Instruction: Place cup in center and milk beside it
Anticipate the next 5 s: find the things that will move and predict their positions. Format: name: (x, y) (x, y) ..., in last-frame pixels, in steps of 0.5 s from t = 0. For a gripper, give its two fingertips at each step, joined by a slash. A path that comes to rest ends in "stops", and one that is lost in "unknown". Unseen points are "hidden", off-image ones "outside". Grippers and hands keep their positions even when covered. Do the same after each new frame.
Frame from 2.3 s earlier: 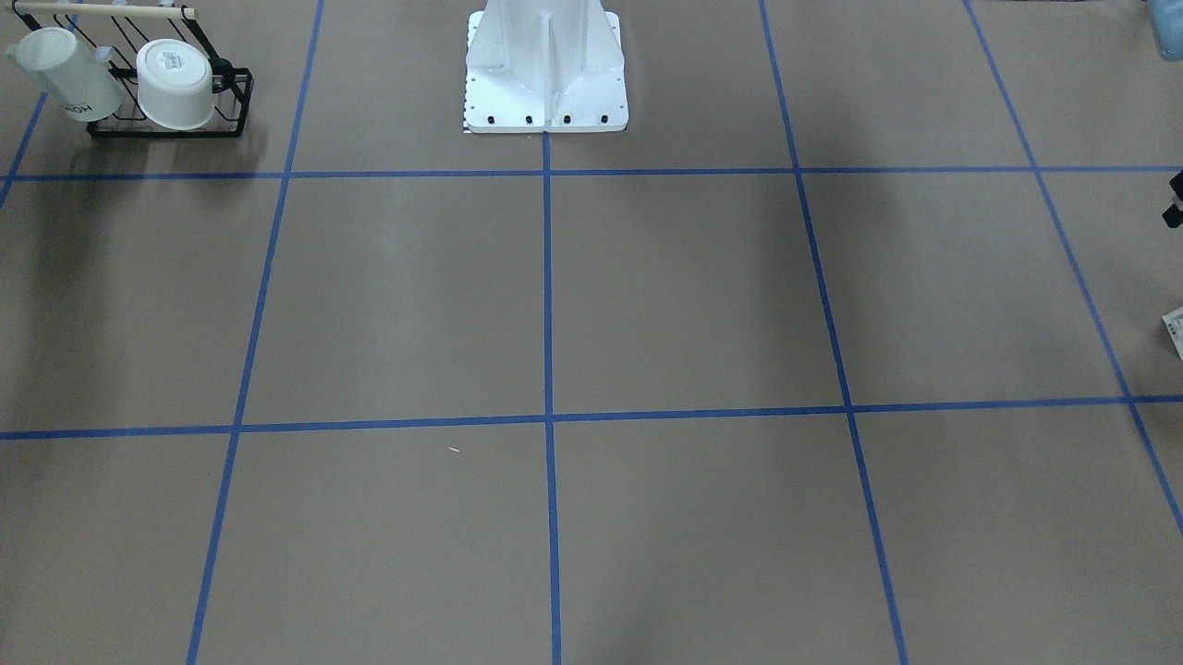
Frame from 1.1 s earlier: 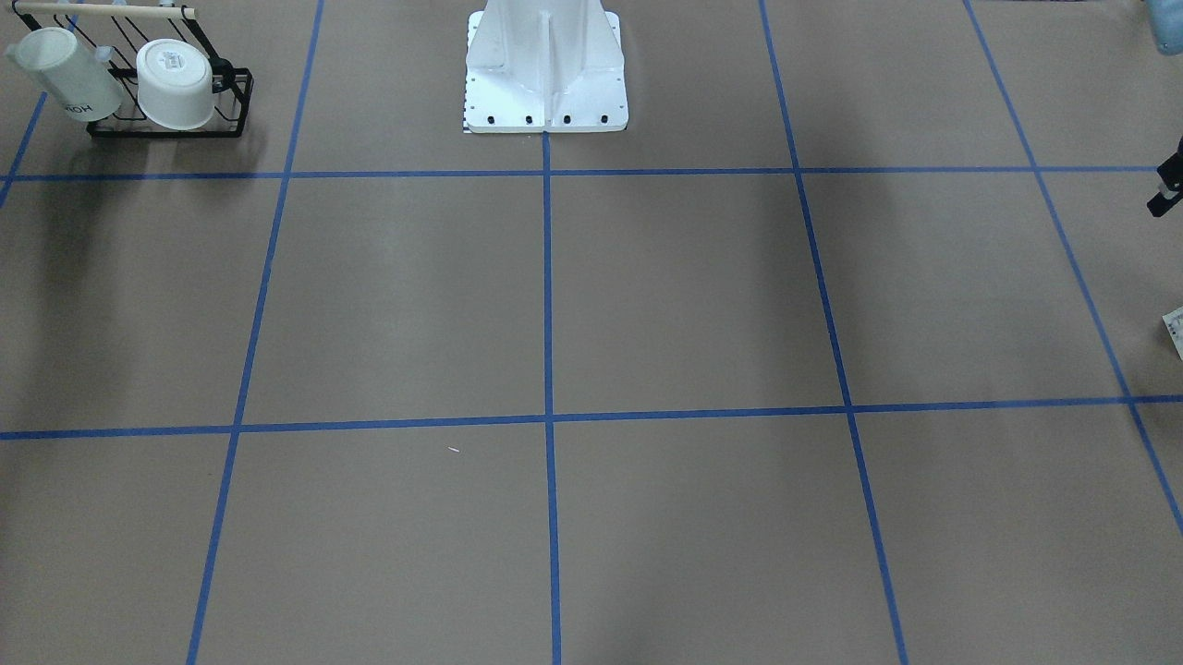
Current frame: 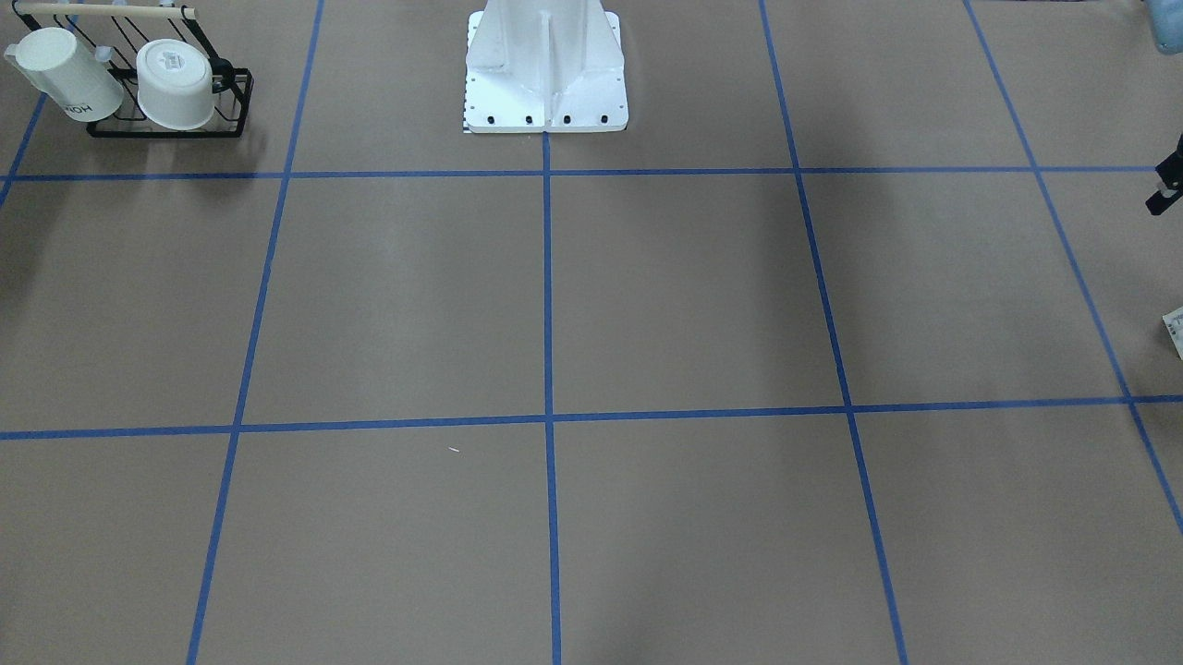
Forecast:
white mug with dark interior: hidden hidden hidden hidden (189, 281) (408, 340) (537, 381) (567, 399) (595, 416) stops
robot's left gripper: outside/(1155, 211) outside/(1155, 210) outside/(1155, 209) outside/(1153, 205) outside/(1153, 205) outside/(1154, 207) outside/(1161, 206) outside outside outside outside
robot's right gripper: outside outside outside outside (60, 256)/(57, 255) (412, 323)/(409, 322) (548, 385)/(545, 383) (565, 408)/(532, 383) (381, 382)/(325, 345) (259, 346)/(200, 317) (254, 341)/(195, 313)

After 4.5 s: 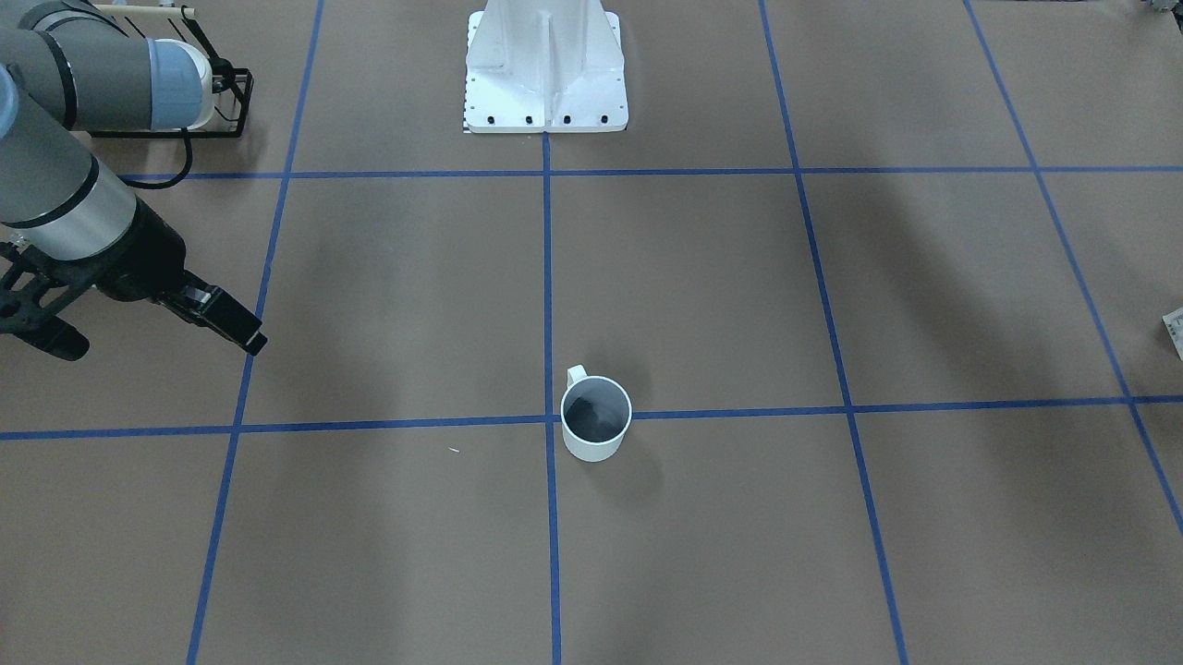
blue and white milk carton: (1177, 332) (1177, 332) (1177, 332) (1177, 332) (1177, 333) (1157, 335) (1122, 339) (816, 364) (688, 384) (660, 402) (656, 401)
robot's left gripper: outside outside outside outside outside outside outside (852, 331)/(811, 337) (693, 361)/(654, 368) (692, 378)/(654, 385) (712, 373)/(640, 382)
robot's right gripper: (258, 346)/(199, 317) (254, 341)/(195, 313) (259, 338)/(200, 311) (259, 338)/(200, 311) (201, 333)/(142, 307) (4, 296)/outside outside stops

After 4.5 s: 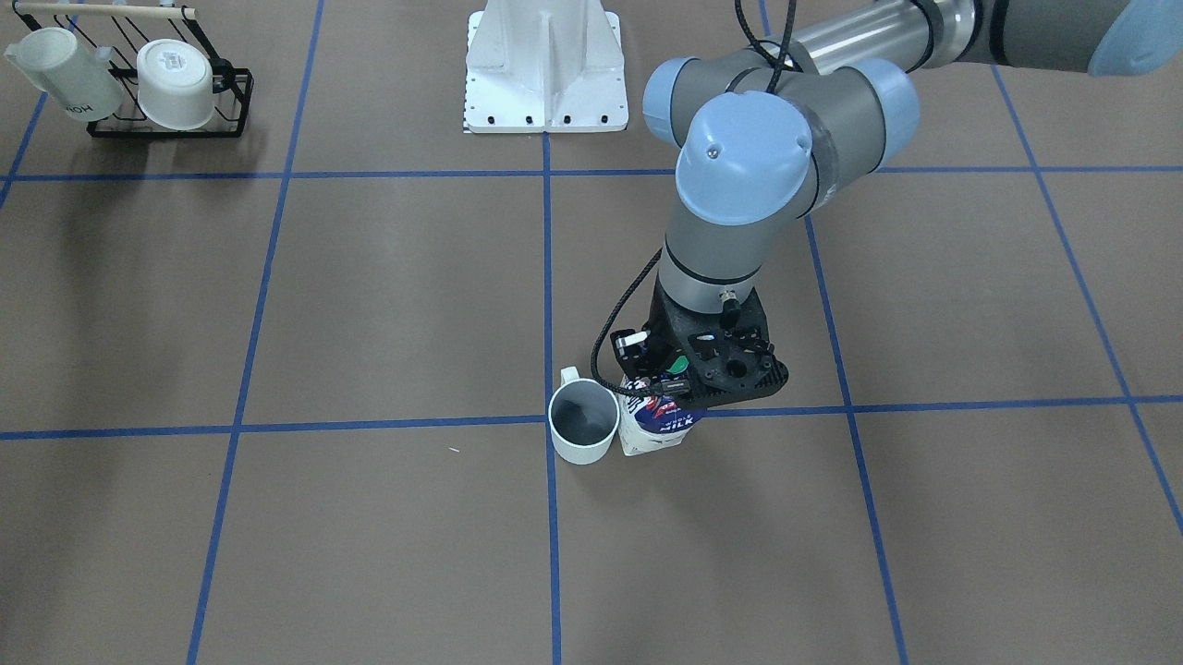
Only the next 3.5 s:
robot's left gripper: (692, 379)/(653, 385) (715, 372)/(639, 381) (845, 278)/(762, 281) (1079, 250)/(992, 243) (1176, 270)/(1097, 250) outside/(1107, 253) outside/(1109, 256) outside/(1116, 259)

